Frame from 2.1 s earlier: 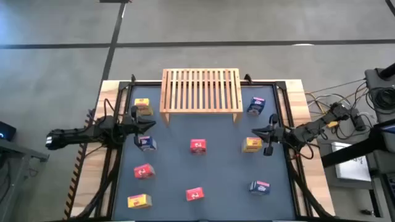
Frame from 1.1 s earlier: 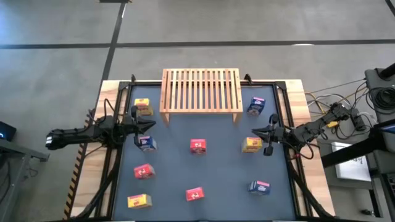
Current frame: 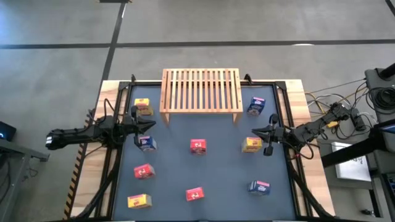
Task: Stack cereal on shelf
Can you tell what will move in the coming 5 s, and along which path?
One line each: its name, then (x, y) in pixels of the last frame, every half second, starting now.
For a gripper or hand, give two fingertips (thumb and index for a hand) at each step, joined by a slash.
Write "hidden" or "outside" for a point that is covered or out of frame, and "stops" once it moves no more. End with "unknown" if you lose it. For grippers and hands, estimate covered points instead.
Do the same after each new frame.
robot's right gripper: (250, 133)/(250, 133) (250, 133)/(250, 133) (250, 133)/(250, 133) (250, 133)/(250, 133) (250, 133)/(250, 133) (250, 133)/(250, 133) (250, 133)/(250, 133) (250, 133)/(250, 133) (251, 129)/(251, 129) (253, 124)/(253, 124) (248, 125)/(248, 125)

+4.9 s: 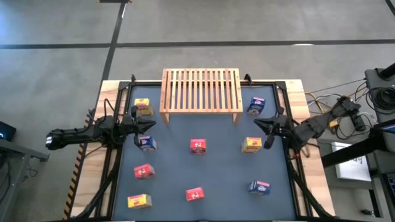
yellow cereal box: (252, 145) (252, 145) (252, 145) (252, 145) (252, 145) (252, 145) (252, 145) (251, 144) (251, 144) (249, 141) (243, 128)
robot's right gripper: (250, 124)/(250, 124) (245, 132)/(245, 132) (249, 144)/(249, 144) (250, 147)/(250, 147) (252, 148)/(252, 146) (254, 148)/(255, 140) (255, 149)/(257, 136) (255, 146)/(258, 136) (255, 146)/(257, 139) (253, 142)/(255, 136) (256, 121)/(259, 114)

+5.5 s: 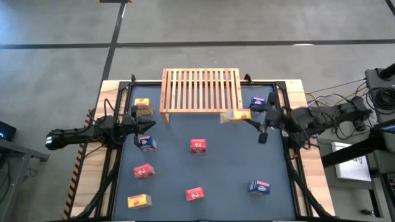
yellow cereal box: (236, 115) (231, 84) (226, 74) (229, 72) (231, 73) (232, 73) (231, 72) (228, 73) stops
human hand: outside outside outside (283, 217)/(286, 210) (281, 217)/(284, 210) (278, 218)/(281, 211) (277, 218)/(279, 212) (270, 213)/(271, 207) (267, 209)/(268, 202) (269, 208)/(270, 201) (286, 217)/(288, 212)
robot's right gripper: (241, 117)/(243, 109) (236, 81)/(238, 75) (229, 70)/(231, 64) (231, 69)/(233, 63) (229, 72)/(232, 64) (229, 73)/(230, 66) (227, 72)/(228, 67) (224, 72)/(224, 67) (223, 70)/(223, 66) (223, 71)/(224, 63) (230, 68)/(231, 59)

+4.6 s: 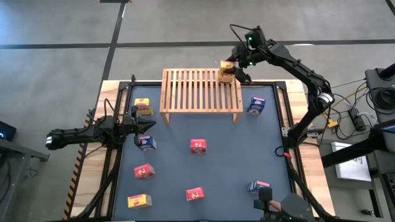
human hand: (270, 208)/(270, 202) (290, 220)/(293, 214) outside outside outside outside outside outside outside outside outside
robot's left gripper: (156, 123)/(156, 123) (156, 123)/(156, 123) (156, 123)/(156, 123) (156, 123)/(156, 123) (156, 123)/(156, 123) (155, 121)/(155, 121) (150, 109)/(151, 109) (145, 103)/(146, 104) (140, 101)/(141, 102) (140, 96)/(144, 104) (141, 96)/(145, 104)
robot's right gripper: (224, 71)/(224, 63) (233, 68)/(235, 58) (245, 90)/(247, 82) (243, 113)/(243, 104) (238, 131)/(236, 120) (233, 132)/(231, 122) (231, 133)/(230, 123) (224, 128)/(224, 118) (219, 127)/(219, 116) stops

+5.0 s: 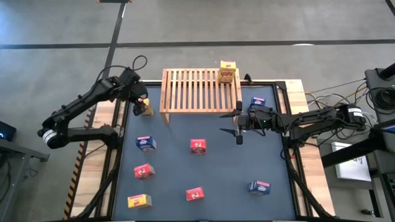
yellow cereal box: (144, 107) (144, 107) (143, 107) (143, 106) (141, 94) (158, 96) (176, 105) (187, 111) stops
robot's left gripper: (141, 96)/(145, 104) (141, 97)/(144, 106) (143, 103)/(144, 110) (142, 104)/(143, 108) (136, 91)/(138, 95) (154, 91)/(154, 96) (173, 102)/(173, 108) (183, 107)/(183, 113) (184, 108)/(184, 114) (185, 108)/(184, 114) (184, 103)/(184, 115)
robot's right gripper: (219, 128)/(219, 118) (219, 128)/(219, 118) (219, 128)/(220, 118) (219, 128)/(220, 118) (219, 128)/(220, 118) (218, 123)/(218, 113) (208, 119)/(209, 106) (193, 119)/(195, 104) (191, 118)/(192, 105) (192, 116)/(193, 108) (193, 115)/(193, 109)

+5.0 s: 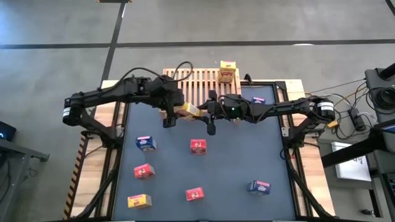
yellow cereal box: (188, 111) (211, 103) (225, 93) (227, 89) (230, 86) stops
robot's left gripper: (184, 103)/(184, 115) (168, 93)/(169, 106) (167, 98)/(168, 111) (166, 98)/(167, 112) (169, 99)/(169, 113) (170, 100)/(170, 113) (170, 100)/(170, 113) (170, 100)/(170, 113) (170, 100)/(170, 113) (169, 101)/(170, 114) (164, 105)/(165, 117)
robot's right gripper: (193, 115)/(193, 109) (215, 108)/(216, 101) (228, 98)/(228, 92) (230, 93)/(231, 88) (231, 90)/(232, 85) (229, 91)/(230, 86) (230, 90)/(231, 84) (230, 90)/(231, 84) (230, 91)/(231, 83) (234, 93)/(236, 84) (241, 100)/(242, 90)

